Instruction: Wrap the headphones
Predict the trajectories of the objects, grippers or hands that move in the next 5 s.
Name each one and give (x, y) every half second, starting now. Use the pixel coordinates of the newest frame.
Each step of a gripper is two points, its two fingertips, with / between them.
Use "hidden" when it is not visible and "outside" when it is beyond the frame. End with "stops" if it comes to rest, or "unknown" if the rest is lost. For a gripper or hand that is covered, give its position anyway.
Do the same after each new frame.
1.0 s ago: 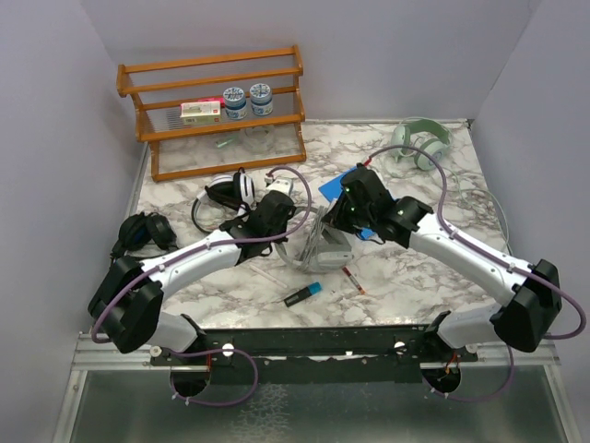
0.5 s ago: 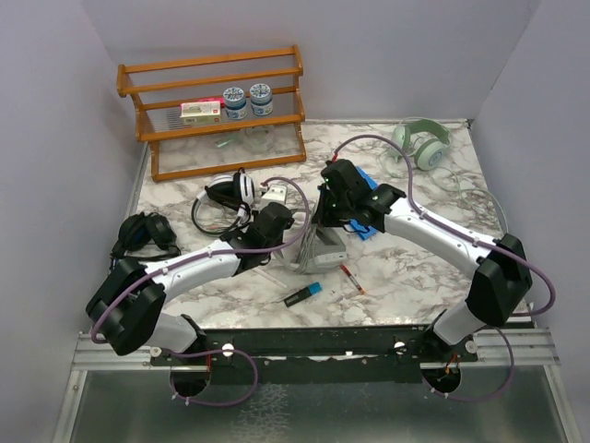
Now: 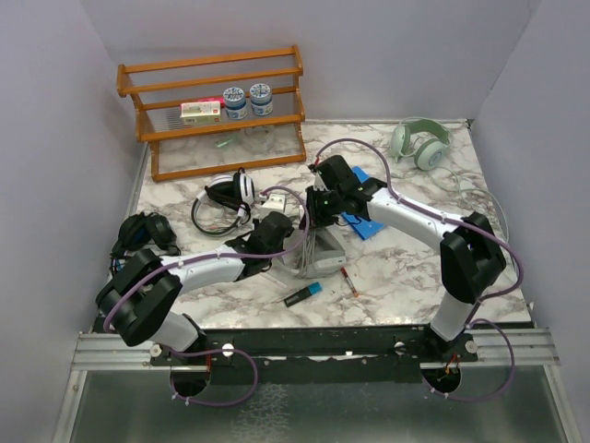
grey-white headphones with cable: (312, 250) (313, 250) (314, 249) (316, 248) (315, 246) (314, 242) (309, 230) (298, 206) (288, 187) stops
robot's left gripper: (275, 236)/(278, 237) (274, 239)/(279, 239) (276, 235)/(280, 236) (278, 233)/(282, 233) (277, 228)/(281, 228) (278, 221)/(282, 222) (276, 227)/(280, 228) (257, 209)/(261, 208) (244, 178)/(270, 170) (244, 177)/(273, 166) (236, 226)/(264, 218)
robot's right gripper: (303, 226)/(304, 226) (297, 231)/(298, 231) (299, 235)/(300, 235) (304, 239)/(305, 238) (305, 238)/(306, 237) (303, 232)/(310, 230) (301, 212)/(317, 206) (323, 191)/(352, 182) (340, 190)/(371, 184) (359, 201)/(390, 201) (371, 213)/(402, 212)

